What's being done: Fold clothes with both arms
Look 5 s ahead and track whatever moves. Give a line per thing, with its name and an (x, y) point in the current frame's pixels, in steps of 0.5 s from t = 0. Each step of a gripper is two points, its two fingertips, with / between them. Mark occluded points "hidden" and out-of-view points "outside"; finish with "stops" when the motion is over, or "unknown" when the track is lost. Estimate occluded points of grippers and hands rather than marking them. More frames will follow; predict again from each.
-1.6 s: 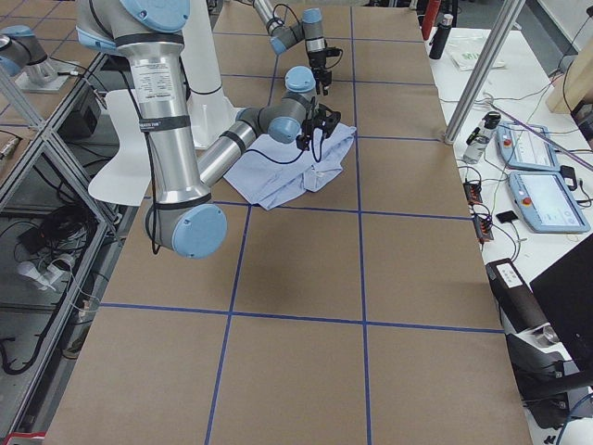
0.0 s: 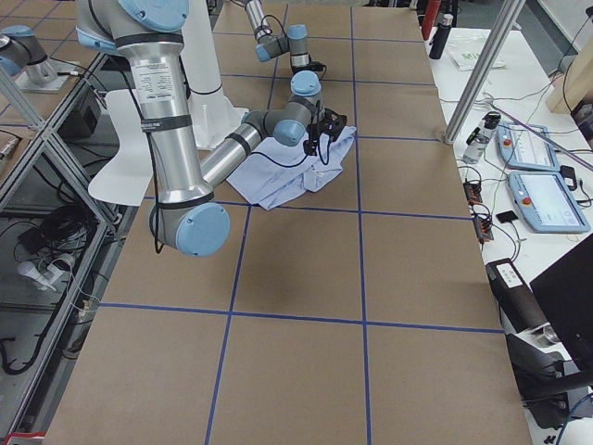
light blue shirt: (287, 158) (287, 158) (298, 152) (313, 143) (329, 134) (337, 129) stops
robot's left gripper: (303, 109)/(308, 110) (306, 107)/(306, 107) (314, 102)/(314, 102) (353, 95)/(353, 95) (385, 99)/(385, 99) (386, 96)/(390, 97) (371, 84)/(374, 84) (362, 74)/(365, 75) stops
robot's right gripper: (327, 135)/(315, 155) (327, 137)/(316, 157) (327, 138)/(316, 157) (327, 137)/(316, 156) (328, 136)/(316, 155) (329, 128)/(319, 147) (309, 125)/(304, 143) (297, 125)/(299, 140) (291, 130)/(297, 141) (289, 136)/(296, 145) (286, 136)/(293, 145)

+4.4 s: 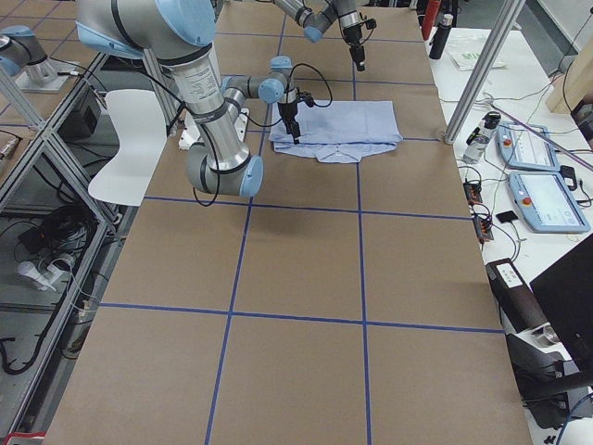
robot's right gripper: (290, 135)/(297, 144) (287, 135)/(294, 145) (282, 140)/(289, 149) (278, 149)/(287, 157) (274, 160)/(283, 169) (281, 142)/(290, 151) (295, 134)/(303, 142) (302, 142)/(310, 150) (305, 158)/(315, 165) (308, 156)/(319, 164) (324, 141)/(333, 150)

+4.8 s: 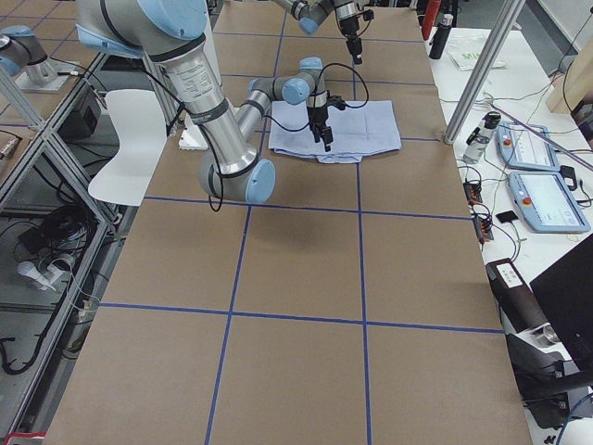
robot's right gripper: (318, 144)/(328, 152) (332, 144)/(341, 154) (330, 144)/(334, 156) (313, 132)/(305, 146) (304, 133)/(289, 147) (295, 138)/(279, 151) (290, 142)/(274, 154) stops

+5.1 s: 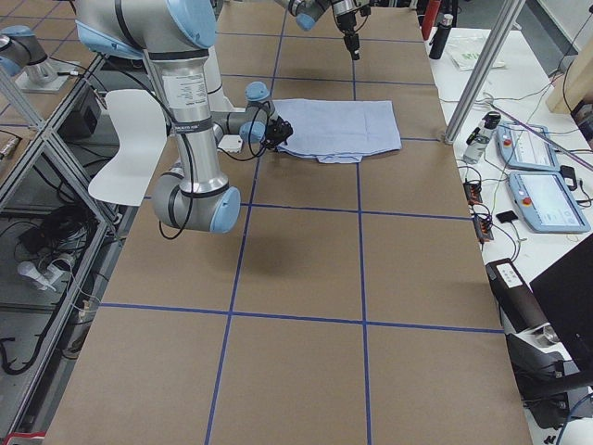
robot's left gripper: (355, 61)/(357, 61) (354, 61)/(357, 61) (352, 61)/(355, 61) (320, 76)/(324, 76) (289, 94)/(293, 95) (279, 99)/(283, 100) (272, 103)/(276, 104) (270, 105)/(273, 106) (271, 105)/(272, 105) (270, 92)/(270, 92) (289, 81)/(289, 81)
robot's right gripper: (287, 144)/(276, 152) (283, 148)/(282, 148) (281, 145)/(281, 146) (279, 145)/(278, 146) (279, 143)/(278, 144) (278, 142)/(278, 143) (278, 143)/(277, 143) (277, 143)/(276, 144) (277, 143)/(276, 143) (276, 134)/(275, 134) (291, 124)/(290, 125)

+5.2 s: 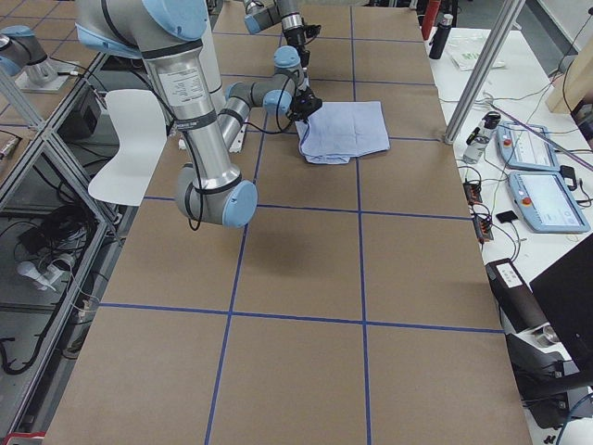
light blue shirt: (339, 129) (346, 128) (352, 128) (356, 129) (358, 130) (360, 130) (363, 130) stops
robot's left gripper: (304, 80)/(304, 80) (332, 80)/(332, 80) (355, 81)/(355, 81) (373, 79)/(373, 79) (380, 83)/(380, 82) (383, 87)/(384, 87) (388, 87)/(390, 87) (397, 75)/(402, 75) (388, 52)/(391, 53) (380, 23)/(379, 26) outside
robot's right gripper: (306, 122)/(305, 123) (333, 120)/(333, 120) (356, 118)/(356, 119) (370, 119)/(370, 119) (377, 119)/(377, 120) (383, 128)/(382, 129) (393, 128)/(390, 130) (418, 117)/(403, 131) (425, 136)/(415, 153) (426, 169)/(424, 190) (422, 219)/(427, 246)

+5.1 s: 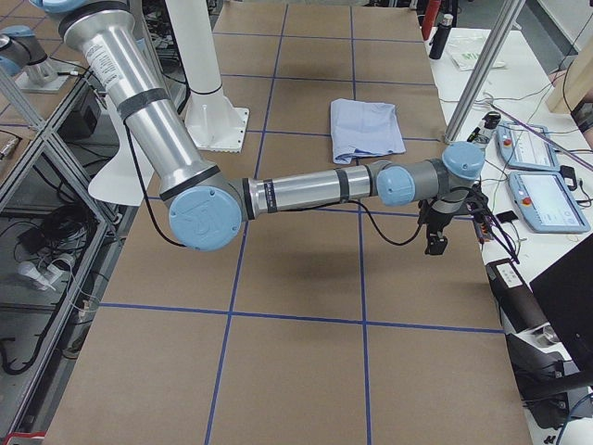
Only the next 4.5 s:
robot's right gripper: (421, 224)/(428, 252) (417, 234)/(429, 264) (404, 238)/(416, 268) (389, 249)/(400, 280) (377, 263)/(386, 293) (364, 268)/(372, 299) (357, 268)/(364, 299) (354, 267)/(362, 298) (350, 273)/(357, 304) (345, 277)/(350, 309)

